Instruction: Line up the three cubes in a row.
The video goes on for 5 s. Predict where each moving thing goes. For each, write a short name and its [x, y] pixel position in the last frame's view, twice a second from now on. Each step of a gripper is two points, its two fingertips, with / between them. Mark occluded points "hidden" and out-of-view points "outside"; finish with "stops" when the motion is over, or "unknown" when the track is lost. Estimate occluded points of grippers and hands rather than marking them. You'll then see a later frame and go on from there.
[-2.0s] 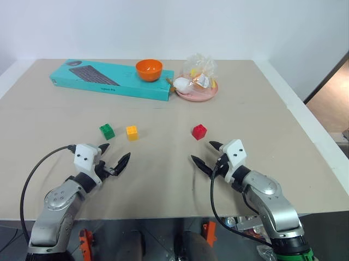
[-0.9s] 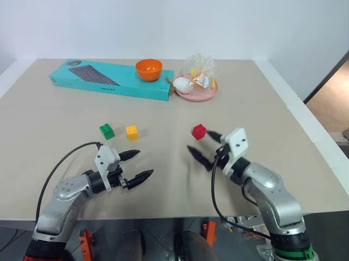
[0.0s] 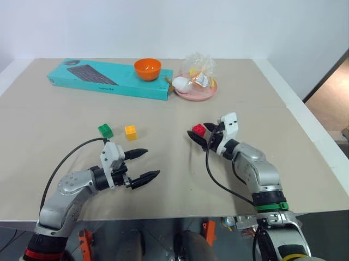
red cube: [199, 132] [196, 131] [182, 159] [183, 164] [184, 163] [184, 159] stops
green cube: [106, 131] [105, 131] [103, 132] [101, 132] [101, 132] [101, 132] [101, 132] [101, 132] [101, 132] [99, 133] [95, 143]
left gripper: [148, 151]/[160, 171] [150, 151]/[162, 171] [151, 153]/[162, 175] [152, 160]/[160, 185] [151, 161]/[160, 185] [151, 158]/[160, 183] [133, 147]/[147, 165] [97, 129]/[119, 138] [92, 121]/[108, 130] [100, 127]/[111, 135] [99, 138]/[106, 145]
right gripper: [203, 123]/[187, 131] [198, 126]/[190, 130] [183, 151]/[177, 164] [183, 156]/[178, 169] [183, 155]/[179, 169] [183, 152]/[179, 165] [182, 143]/[181, 165] [182, 131]/[177, 157] [182, 126]/[174, 152] [186, 126]/[177, 153] [185, 128]/[176, 154]

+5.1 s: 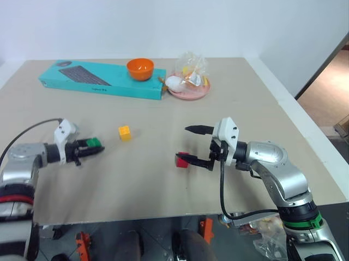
green cube: [94, 145] [129, 163] [154, 157] [160, 160] stops
left gripper: [99, 140]/[105, 147] [136, 158]/[139, 169] [161, 152]/[164, 163] [166, 155]/[168, 167] [164, 153]/[166, 169] [151, 138]/[158, 158] [117, 114]/[137, 123] [101, 119]/[131, 121] [109, 123]/[133, 125] [114, 126]/[131, 127] [121, 131]/[133, 134]
right gripper: [184, 128]/[176, 154] [188, 132]/[180, 158] [191, 132]/[183, 158] [193, 133]/[183, 158] [192, 134]/[183, 159] [189, 136]/[181, 161] [191, 135]/[183, 161] [192, 137]/[185, 163] [194, 137]/[187, 163] stops

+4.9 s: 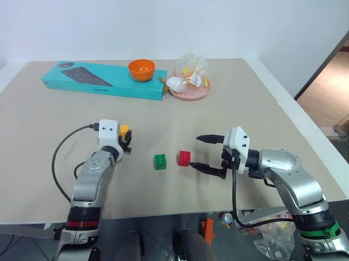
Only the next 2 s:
yellow cube: [124, 132] [135, 148] [139, 165] [137, 165] [136, 165]
left gripper: [118, 128]/[130, 129] [135, 142]/[143, 153] [142, 158]/[146, 171] [140, 158]/[143, 171] [139, 158]/[142, 172]

